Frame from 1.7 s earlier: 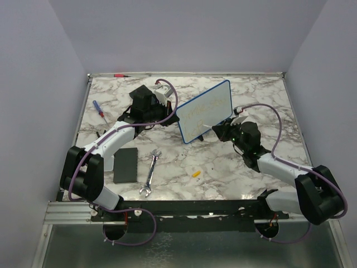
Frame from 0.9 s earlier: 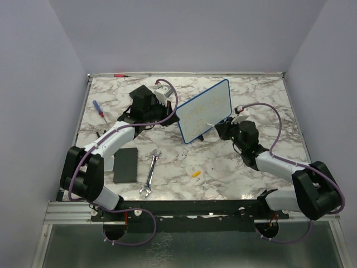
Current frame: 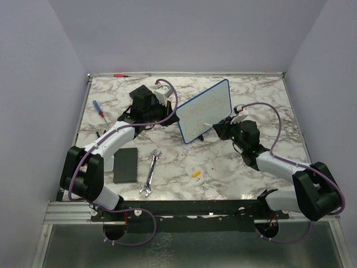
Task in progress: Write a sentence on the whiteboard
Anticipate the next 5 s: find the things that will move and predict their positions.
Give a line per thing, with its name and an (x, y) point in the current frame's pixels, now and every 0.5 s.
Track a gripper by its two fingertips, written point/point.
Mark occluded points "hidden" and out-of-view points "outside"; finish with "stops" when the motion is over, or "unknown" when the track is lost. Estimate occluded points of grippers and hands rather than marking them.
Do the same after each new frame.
robot's right gripper: (214, 125)/(215, 125) (214, 127)/(215, 127) (219, 125)/(220, 125) (220, 121)/(221, 121) (215, 123)/(215, 123) (214, 123)/(215, 123) (215, 123)/(215, 123) (217, 122)/(218, 122) (217, 123)/(218, 123) (218, 121)/(219, 121) (220, 122)/(221, 122)

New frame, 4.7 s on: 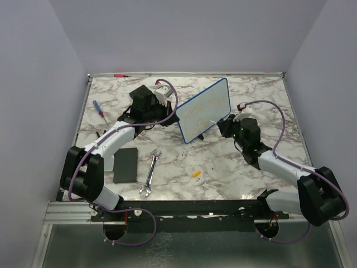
white marker: (218, 123) (219, 123) (218, 116) (217, 115) (217, 118) (219, 121) (219, 125) (218, 122) (218, 122) (219, 120) (220, 119)
robot's right gripper: (219, 122)/(220, 122) (220, 122)/(221, 122) (220, 114)/(220, 114) (218, 114)/(219, 114) (217, 117)/(218, 117) (218, 121)/(219, 121) (219, 124)/(220, 124) (219, 121)/(220, 121) (218, 121)/(219, 121) (220, 119)/(221, 119) (221, 119)/(222, 119)

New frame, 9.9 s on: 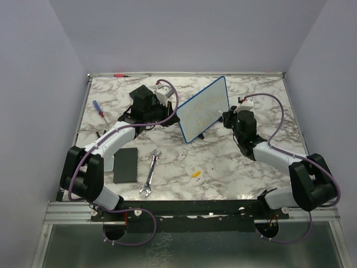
white marker: (224, 114) (222, 117) (220, 119) (220, 120) (219, 120) (221, 119) (226, 116) (224, 108) (224, 108) (225, 115) (225, 114)
robot's right gripper: (225, 113)/(226, 113) (223, 116)/(224, 116) (221, 118)/(222, 117) (220, 119)/(221, 119) (219, 119)/(220, 119) (219, 119)/(220, 119) (227, 115)/(228, 115) (225, 103)/(226, 103) (224, 106)/(225, 106) (225, 115)/(225, 115) (226, 116)/(227, 116)

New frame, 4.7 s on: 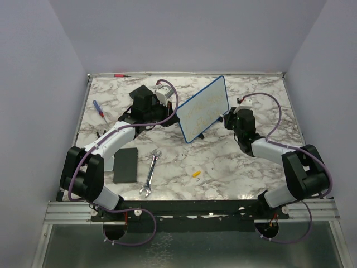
white marker: (225, 117) (226, 113) (227, 108) (227, 108) (227, 112) (227, 116) (229, 113) stops
robot's right gripper: (225, 116)/(226, 116) (227, 114)/(228, 114) (229, 106)/(230, 107) (227, 104)/(228, 104) (227, 109)/(228, 109) (227, 116)/(228, 116) (229, 112)/(230, 112) stops

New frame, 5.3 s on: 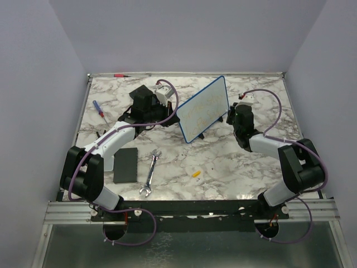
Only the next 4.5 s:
white marker: (229, 112) (235, 114) (240, 116) (240, 121) (235, 131) (234, 136) (233, 138) (232, 141) (231, 144) (232, 144)
robot's left gripper: (179, 119)/(179, 119) (178, 121)/(180, 122) (174, 120)/(183, 125) (162, 115)/(175, 121) (179, 144)/(190, 153) (188, 167)/(197, 177) (190, 168)/(198, 177) (191, 172)/(196, 178) (195, 174)/(195, 174) (198, 168)/(198, 168)
robot's right gripper: (230, 111)/(231, 111) (239, 111)/(240, 111) (243, 114)/(244, 114) (243, 119)/(244, 120) (238, 131)/(239, 131) (236, 135)/(237, 135) (235, 138)/(236, 138) (234, 140)/(235, 140) (233, 142)/(234, 142) (235, 143)/(236, 143)

